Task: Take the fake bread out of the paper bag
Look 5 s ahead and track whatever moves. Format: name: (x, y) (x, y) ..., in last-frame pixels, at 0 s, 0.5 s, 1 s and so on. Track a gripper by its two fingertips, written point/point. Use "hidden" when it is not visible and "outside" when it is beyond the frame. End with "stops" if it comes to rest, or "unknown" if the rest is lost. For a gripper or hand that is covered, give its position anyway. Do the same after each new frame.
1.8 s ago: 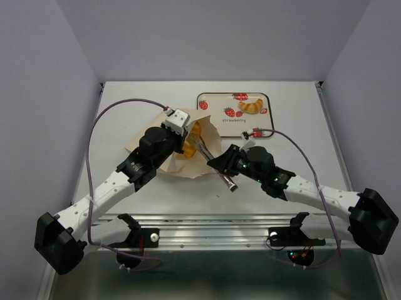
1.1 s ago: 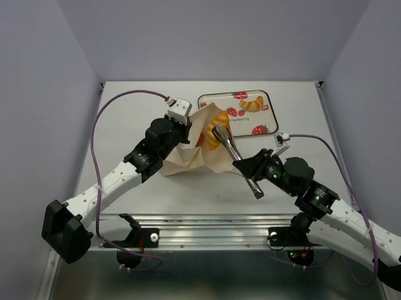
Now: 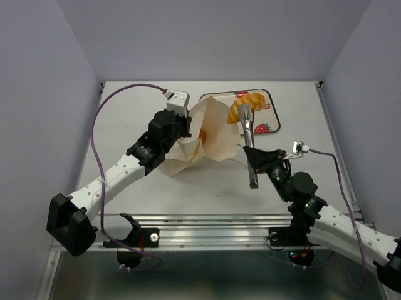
brown paper bag: (194, 137) (193, 139) (190, 139) (184, 139) (180, 137) (178, 137) (176, 138) (173, 140) (172, 142) stops
metal tongs: (249, 145) (248, 143) (245, 142) (234, 139) (228, 138) (233, 134) (236, 132) (228, 143) (219, 150) (208, 149) (194, 152)
plump straight croissant: (244, 107) (250, 112) (249, 117) (236, 118) (212, 104) (206, 100) stops
robot's left gripper: (190, 117)/(190, 117) (197, 122)/(197, 122) (198, 129)/(198, 129) (197, 126)/(197, 126) (194, 123)/(194, 123) (193, 122)/(193, 122) (188, 125)/(188, 125) (185, 126)/(185, 126) (185, 126)/(185, 126) (186, 129)/(186, 129) (190, 128)/(190, 128)
robot's right gripper: (245, 145)/(248, 146) (249, 141)/(251, 143) (241, 142)/(243, 145) (230, 138)/(233, 143) (223, 133)/(228, 141) (225, 135)/(232, 142) (235, 122)/(242, 128) (229, 112)/(238, 115) (221, 177)/(226, 174) (207, 160)/(213, 160) (187, 150)/(195, 153)

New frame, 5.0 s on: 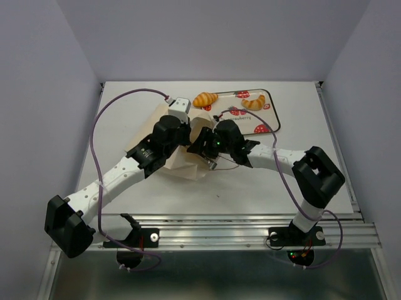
brown paper bag: (172, 144) (171, 145) (170, 146) (169, 148) (170, 150) (173, 146) (174, 144) (173, 146) (174, 148) (177, 150) (180, 151)
metal tongs: (194, 152) hidden hidden hidden hidden hidden (214, 160) (202, 159) hidden hidden hidden
robot's left gripper: (190, 128)/(190, 128) (195, 129)/(195, 129) (199, 137)/(199, 137) (202, 139)/(202, 139) (195, 134)/(195, 134) (189, 127)/(189, 127) (187, 128)/(187, 128) (192, 131)/(192, 131) (198, 132)/(198, 132) (206, 139)/(206, 139) (204, 139)/(204, 139)
robot's right gripper: (187, 150)/(195, 153) (177, 156)/(184, 160) (173, 160)/(180, 164) (173, 161)/(176, 163) (179, 164)/(181, 165) (199, 168)/(202, 168) (216, 160)/(219, 160) (194, 154)/(197, 154) (176, 167)/(183, 166) (171, 163)/(179, 164) (177, 163)/(178, 163)

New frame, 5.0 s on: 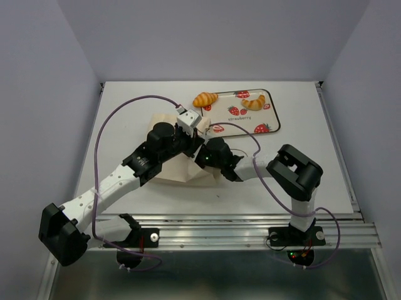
brown paper bag: (180, 151) (183, 151) (186, 151) (176, 143) (171, 132) (181, 129) (190, 133) (192, 138) stops
metal tongs: hidden hidden (204, 167) (193, 162) (186, 158) (194, 155) (203, 156) (210, 159) (215, 162) (215, 159) (208, 150)
robot's left gripper: (204, 139)/(204, 139) (195, 131)/(195, 131) (205, 138)/(205, 138) (204, 138)/(204, 138) (205, 137)/(205, 137) (212, 140)/(212, 140) (209, 140)/(209, 140) (210, 138)/(210, 138) (210, 135)/(210, 135) (212, 138)/(212, 138) (214, 141)/(214, 141)
robot's right gripper: (177, 163)/(178, 163) (195, 166)/(197, 166) (198, 171)/(200, 170) (181, 167)/(188, 167) (175, 159)/(181, 159) (182, 158)/(184, 159) (200, 158)/(202, 160) (203, 159)/(211, 165) (211, 162)/(218, 168) (212, 160)/(220, 167) (201, 150)/(208, 154)

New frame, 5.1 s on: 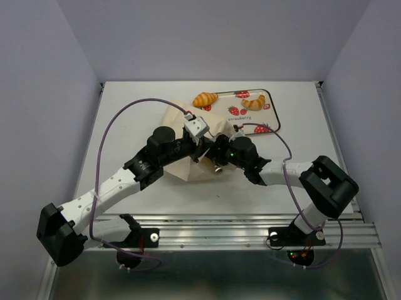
brown paper bag: (194, 141) (189, 139) (170, 138) (141, 140) (133, 143) (132, 144) (131, 146) (131, 146) (131, 146) (131, 146) (134, 144)
metal tongs: (206, 148) (203, 151) (220, 154) (244, 135) (249, 100) (245, 102) (240, 114) (236, 122) (230, 122) (227, 116) (266, 86)
long braided bread loaf: hidden hidden (202, 145) (220, 120) (241, 85) (243, 92) (239, 107) (235, 114) (228, 119) stops
robot's left gripper: (215, 142)/(215, 142) (207, 135)/(207, 135) (192, 120)/(192, 120) (163, 115)/(163, 115) (153, 120)/(153, 120) stops
robot's right gripper: (199, 150)/(206, 154) (201, 153)/(204, 155) (219, 162)/(223, 162) (242, 146)/(246, 145) (261, 106)/(267, 104) (252, 107)/(253, 102) (243, 117)/(243, 112) (238, 127)/(238, 122) (232, 135)/(232, 126) (229, 132)/(230, 122) (254, 94)/(262, 87)

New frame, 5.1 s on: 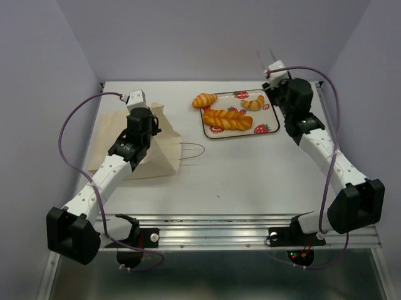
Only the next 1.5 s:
brown paper bag: (134, 144) (130, 142) (122, 144) (123, 144)
metal tongs: (275, 80) (310, 112) (302, 123) (297, 128)
robot's left gripper: (152, 121)/(152, 121) (149, 119)/(149, 119) (140, 123)/(156, 119) (134, 105)/(155, 99)
robot's right gripper: (272, 87)/(282, 82) (305, 116)/(314, 115) (295, 128)/(310, 128) (308, 109)/(328, 114)

